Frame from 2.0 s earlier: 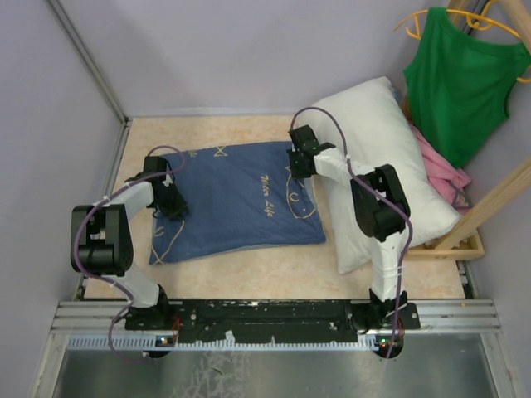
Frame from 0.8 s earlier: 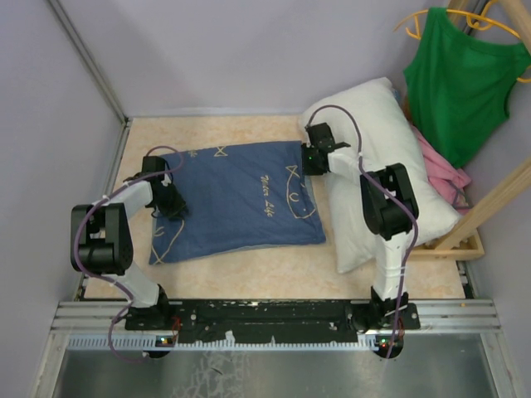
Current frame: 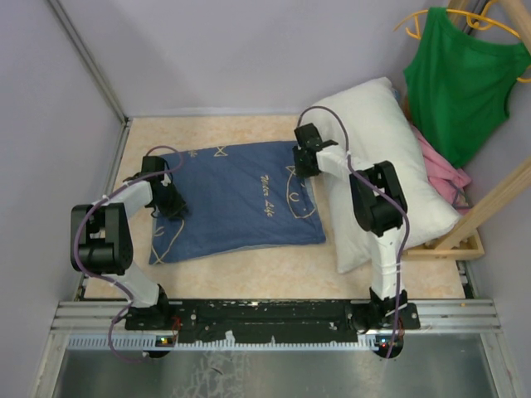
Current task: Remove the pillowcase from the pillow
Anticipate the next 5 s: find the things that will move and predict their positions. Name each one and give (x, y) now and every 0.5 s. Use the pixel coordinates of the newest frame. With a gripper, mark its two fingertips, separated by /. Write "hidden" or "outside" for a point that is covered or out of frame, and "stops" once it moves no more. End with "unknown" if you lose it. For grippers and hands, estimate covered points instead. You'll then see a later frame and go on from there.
robot's left gripper: (183, 217)/(189, 213) (183, 217)/(189, 213) (183, 217)/(189, 213) (183, 216)/(189, 212) (159, 151)/(178, 142) (153, 154)/(169, 149) (156, 156)/(171, 153) (162, 157)/(166, 156) (158, 155)/(171, 153) (165, 155)/(178, 155) (171, 154)/(171, 154)
robot's right gripper: (299, 177)/(304, 176) (298, 176)/(299, 175) (316, 176)/(317, 176) (312, 173)/(337, 169) (293, 131)/(314, 130) (295, 144)/(309, 143) (299, 148)/(311, 147) (309, 147)/(311, 146) (300, 146)/(310, 144) (302, 147)/(310, 145) (305, 145)/(305, 145)

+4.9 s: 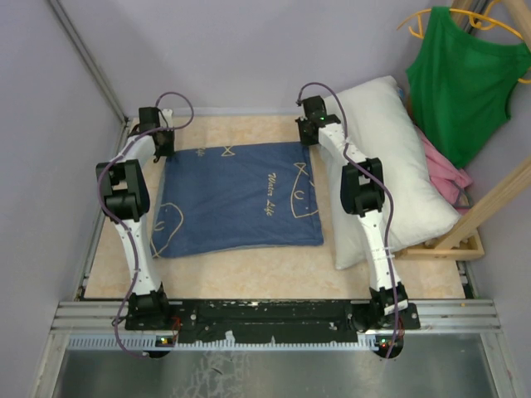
blue pillowcase: (237, 198) (240, 179) (243, 161) (245, 146) (245, 153) (240, 155) (227, 151) (234, 153) (236, 165) (238, 177) (239, 180)
robot's left gripper: (171, 154)/(171, 154) (169, 148)/(169, 148) (160, 117)/(160, 117) (166, 114)/(166, 114) (168, 125)/(168, 125) (159, 125)/(159, 125) (140, 108)/(140, 108) (152, 119)/(152, 119) (152, 136)/(152, 136) (161, 180)/(161, 180) (154, 194)/(175, 181)
robot's right gripper: (305, 145)/(305, 145) (303, 143)/(303, 143) (300, 114)/(300, 114) (304, 76)/(304, 76) (305, 103)/(305, 103) (306, 101)/(306, 101) (285, 104)/(286, 104) (296, 92)/(296, 92) (305, 133)/(305, 133) (310, 167)/(310, 167) (295, 176)/(316, 178)

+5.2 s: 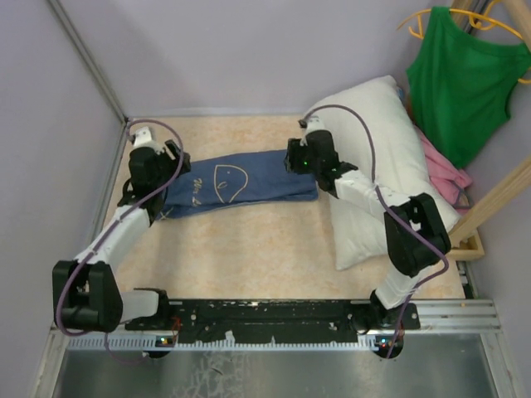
blue pillowcase: (239, 180) (239, 180) (237, 181) (237, 181) (237, 181) (238, 181) (236, 183) (225, 181) (230, 177) (245, 172) (257, 172)
robot's left gripper: (169, 162)/(187, 155) (189, 204)/(189, 204) (154, 198)/(170, 182) (162, 201)/(173, 187) (156, 203)/(169, 189) (165, 200)/(174, 190) (167, 202)/(167, 202) (146, 184)/(146, 184) (178, 146)/(178, 146) (238, 149)/(238, 149) (265, 158)/(267, 159)
robot's right gripper: (286, 161)/(298, 160) (298, 191)/(298, 191) (298, 182)/(309, 186) (294, 167)/(307, 172) (292, 167)/(305, 173) (288, 171)/(301, 176) (286, 170)/(299, 176) (287, 172)/(300, 178) (294, 172)/(312, 181) (304, 170)/(324, 182) (305, 170)/(325, 182)

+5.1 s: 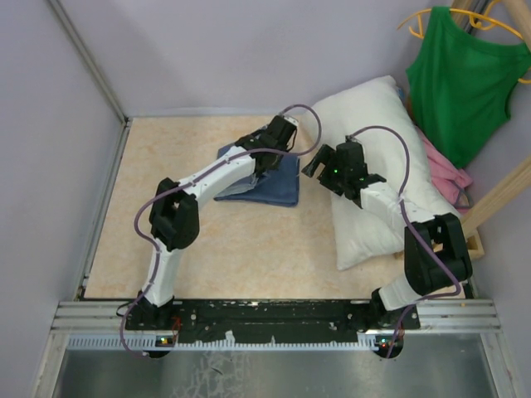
blue pillowcase: (259, 172) (257, 174) (257, 174) (257, 174) (257, 174) (259, 172) (266, 177) (276, 182) (282, 183) stops
robot's left gripper: (265, 159)/(270, 161) (246, 147)/(269, 153) (231, 174)/(246, 175) (227, 176)/(241, 178) (228, 177)/(242, 178) (224, 175)/(238, 176) (221, 173)/(235, 174) (227, 183)/(238, 183) (233, 213)/(241, 213) (230, 176)/(238, 176) (243, 183)/(250, 183)
robot's right gripper: (305, 170)/(325, 183) (301, 171)/(321, 181) (278, 166)/(294, 168) (279, 171)/(292, 172) (277, 172)/(287, 172) (279, 168)/(279, 168) (297, 183)/(297, 183) (300, 185)/(308, 188) (297, 168)/(323, 175) (296, 160)/(323, 165) (299, 163)/(327, 168)

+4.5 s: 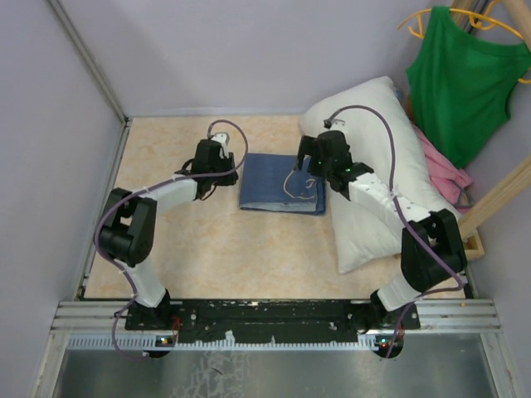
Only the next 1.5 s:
robot's left gripper: (231, 177)/(239, 177) (243, 183)/(250, 183) (188, 144)/(211, 141) (172, 148)/(196, 144)
robot's right gripper: (296, 161)/(323, 166) (299, 163)/(326, 168) (295, 156)/(322, 159) (298, 151)/(326, 153)

